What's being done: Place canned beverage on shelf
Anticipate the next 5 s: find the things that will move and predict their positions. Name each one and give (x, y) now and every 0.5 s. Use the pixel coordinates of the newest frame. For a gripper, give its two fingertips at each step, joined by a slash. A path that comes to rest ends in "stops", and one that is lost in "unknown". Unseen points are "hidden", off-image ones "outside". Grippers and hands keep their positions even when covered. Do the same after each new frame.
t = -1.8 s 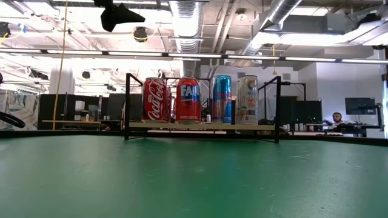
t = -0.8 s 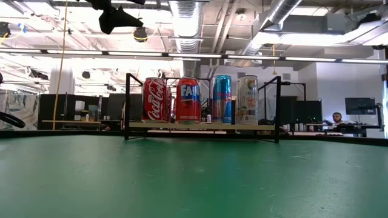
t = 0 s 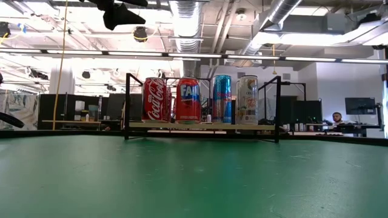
robot's left gripper: (146, 23)/(148, 7) (146, 21)/(146, 9) (141, 31)/(144, 20) (138, 34)/(144, 22) (142, 41)/(148, 29) stops
robot's right gripper: outside (273, 50)/(272, 55) (254, 69)/(250, 71) (262, 74)/(258, 76) (265, 77)/(261, 79) (266, 77)/(261, 80) (266, 78)/(261, 79) (263, 74)/(259, 75) (260, 74)/(256, 76) (261, 77)/(257, 79) (259, 77)/(256, 80)

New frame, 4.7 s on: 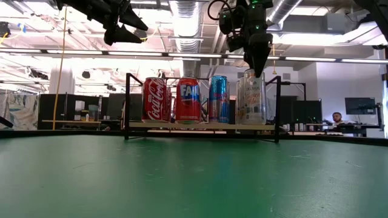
robot's left gripper: (142, 41)/(147, 30) (142, 41)/(147, 29) (142, 41)/(147, 29) (142, 41)/(147, 29) (168, 45)/(172, 33) (198, 63)/(200, 61) (205, 82)/(205, 82) (210, 81)/(210, 81) (204, 47)/(204, 47) outside (107, 13)/(107, 13)
robot's right gripper: (260, 77)/(256, 80) (259, 77)/(256, 80) (260, 77)/(256, 80) (263, 73)/(259, 76) (276, 28)/(279, 35) (286, 7)/(290, 17) (290, 11)/(295, 22) (291, 11)/(295, 22) (278, 12)/(277, 26) outside (273, 24)/(273, 24)

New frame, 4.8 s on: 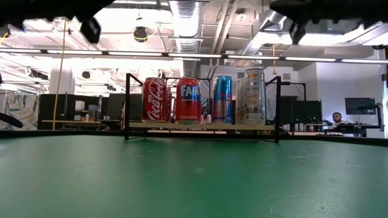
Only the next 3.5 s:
robot's left gripper: outside (105, 27)/(105, 27) (101, 48)/(101, 48) (99, 61)/(99, 61) (101, 64)/(101, 64) stops
robot's right gripper: (270, 4)/(270, 4) (288, 34)/(288, 34) (303, 55)/(302, 56) (302, 64)/(301, 66) stops

